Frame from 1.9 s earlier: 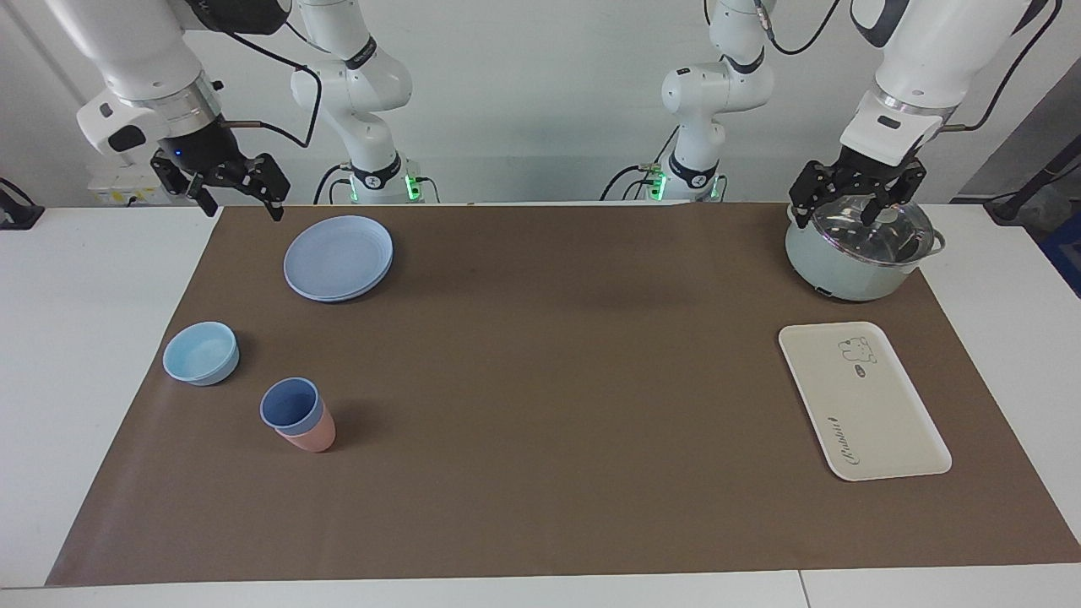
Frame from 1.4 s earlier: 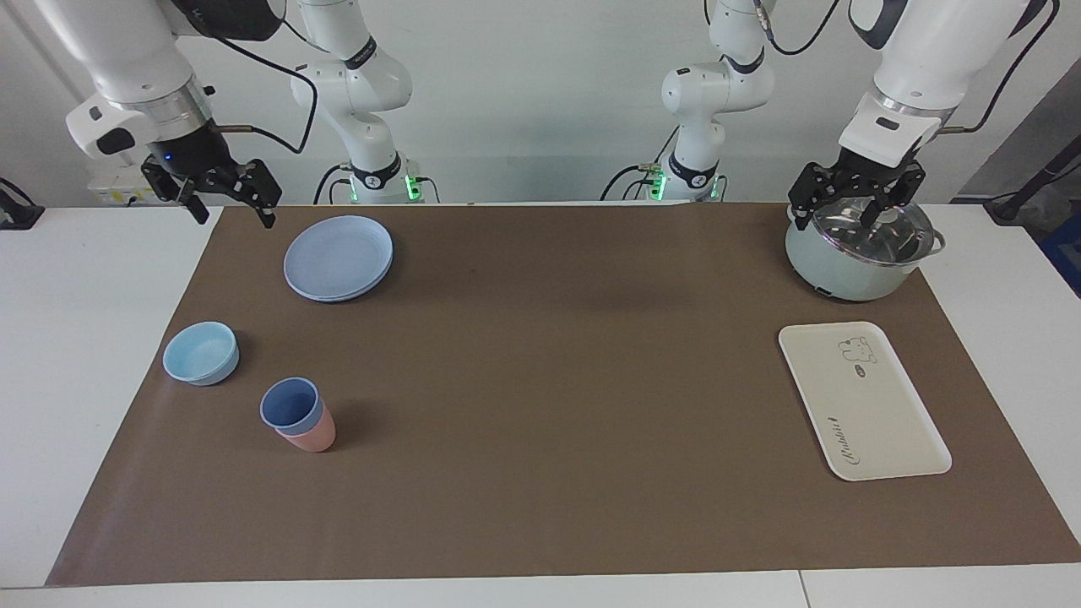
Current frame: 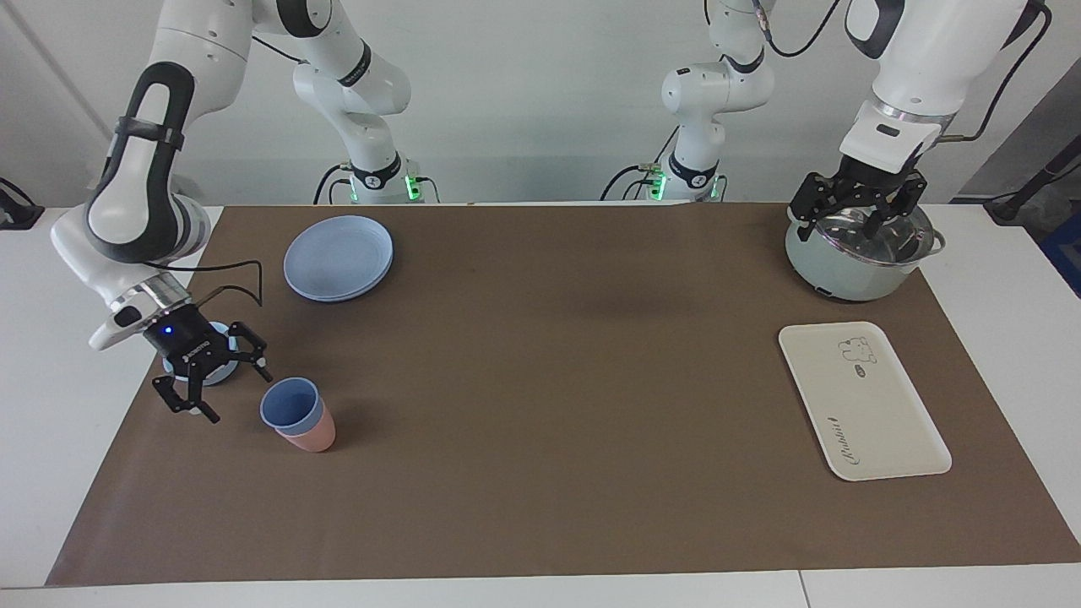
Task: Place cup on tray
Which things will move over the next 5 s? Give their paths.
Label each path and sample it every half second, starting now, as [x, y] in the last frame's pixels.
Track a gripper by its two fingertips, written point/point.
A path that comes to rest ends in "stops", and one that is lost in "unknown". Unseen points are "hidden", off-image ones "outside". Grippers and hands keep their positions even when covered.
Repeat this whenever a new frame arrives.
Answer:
blue cup: [297, 412] [297, 412] [298, 411] [298, 411] [292, 415] [315, 399] [383, 357] [470, 307] [505, 285] [514, 277] [515, 279]
pink cup: [304, 422] [304, 422] [305, 422] [305, 421] [300, 425] [319, 409] [378, 366] [453, 312] [482, 288] [488, 280] [483, 279]
robot's left gripper: [807, 236]/[867, 234] [806, 238]/[866, 236] [803, 241]/[863, 238] [804, 241]/[864, 238] [804, 241]/[865, 238] [799, 241]/[858, 238] [740, 238]/[787, 246] [663, 261]/[698, 272] [588, 290]/[615, 298] [542, 303]/[569, 309] [531, 288]/[558, 294]
robot's right gripper: [221, 421]/[270, 384] [252, 424]/[297, 387] [277, 434]/[323, 398] [285, 439]/[331, 403] [284, 446]/[325, 416] [285, 436]/[330, 404] [370, 399]/[406, 364] [444, 336]/[472, 301] [482, 310]/[506, 277] [491, 303]/[513, 271] [490, 302]/[513, 270]

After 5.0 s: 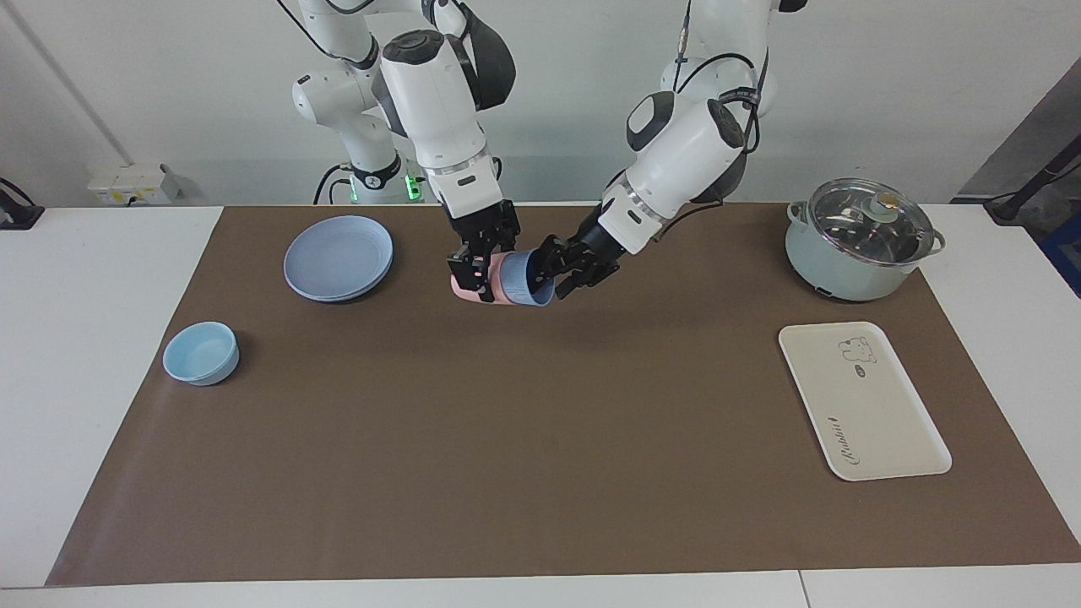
blue cup: [515, 279] [517, 276] [545, 276] [659, 291] [797, 313] [888, 328] [895, 353] [882, 360] [878, 361] [885, 352] [898, 364]
pink cup: [483, 279] [486, 277] [485, 279] [442, 303] [368, 358] [329, 415] stops
robot's left gripper: [531, 288]/[558, 294] [538, 282]/[542, 283] [550, 278]/[554, 279] [696, 288]/[700, 289] [833, 311]/[837, 311] [927, 328]/[932, 327] [915, 355]/[919, 355] [906, 360]/[912, 358] [895, 360]/[934, 352] [873, 334]/[923, 328] [805, 299]/[862, 296]
robot's right gripper: [490, 302]/[513, 270] [492, 301]/[514, 269] [486, 302]/[510, 270] [443, 321]/[474, 289] [332, 384]/[373, 346] [317, 445]/[358, 408] [308, 442]/[345, 407] [319, 438]/[355, 405] [313, 435]/[356, 396] [282, 408]/[332, 367] [248, 360]/[298, 317]

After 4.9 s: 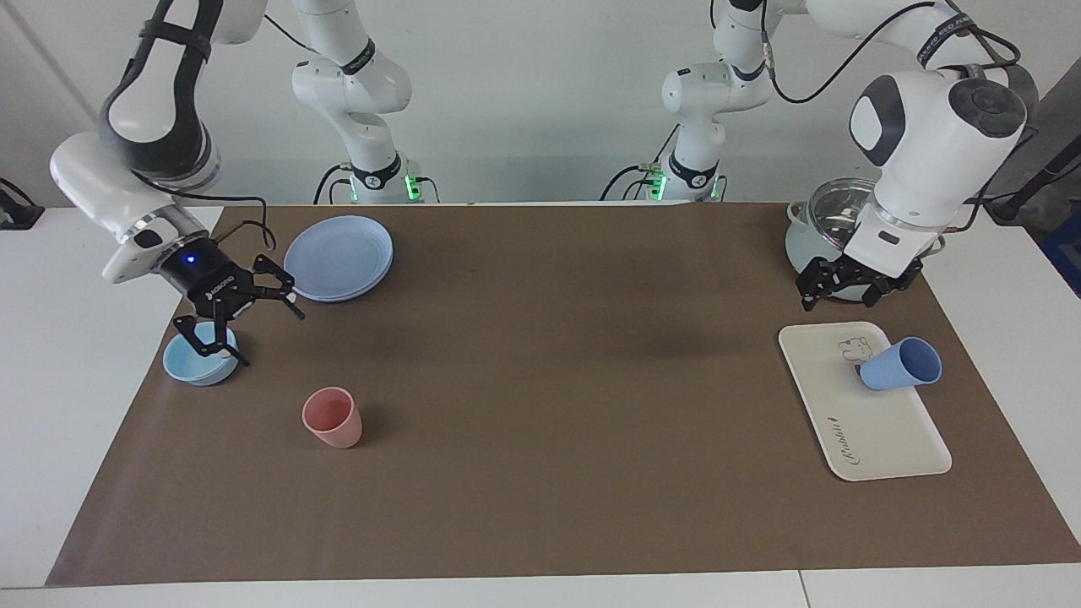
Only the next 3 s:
robot's left gripper: [811, 306]/[867, 302] [807, 266]/[866, 262] [794, 226]/[855, 224] [789, 226]/[849, 225] [790, 228]/[850, 228] [792, 229]/[851, 229] [797, 220]/[856, 220]
robot's right gripper: [253, 365]/[303, 322] [212, 343]/[270, 312] [189, 285]/[250, 275] [159, 208]/[224, 208] [168, 209]/[234, 208] [208, 209]/[273, 212] [208, 210]/[271, 213]

